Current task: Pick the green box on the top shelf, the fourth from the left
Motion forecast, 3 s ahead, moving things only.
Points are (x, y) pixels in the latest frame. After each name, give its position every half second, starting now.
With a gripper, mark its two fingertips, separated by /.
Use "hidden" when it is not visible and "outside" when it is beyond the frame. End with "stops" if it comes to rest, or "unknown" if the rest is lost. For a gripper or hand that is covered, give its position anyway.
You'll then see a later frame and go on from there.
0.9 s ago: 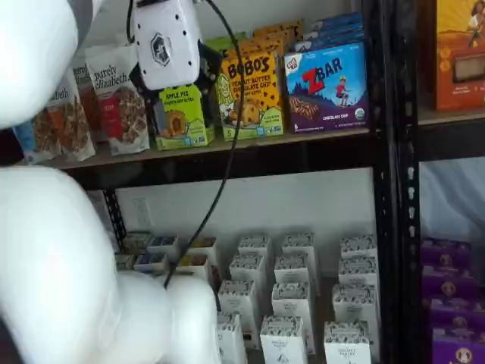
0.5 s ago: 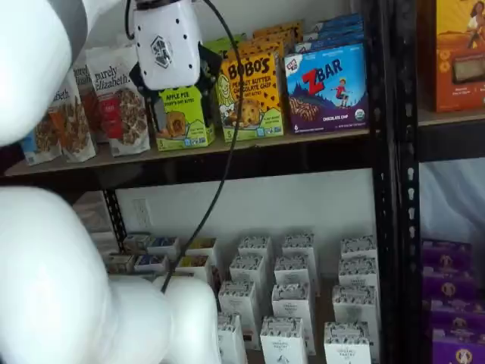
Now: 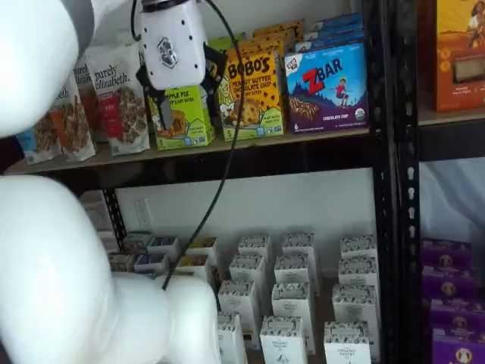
white gripper with black fingers: (167, 129)/(214, 124) (166, 115)/(212, 111) (158, 100)/(202, 96) (154, 91)/(196, 87) (154, 82)/(193, 79) (156, 76)/(194, 73) (157, 73)/(193, 70)

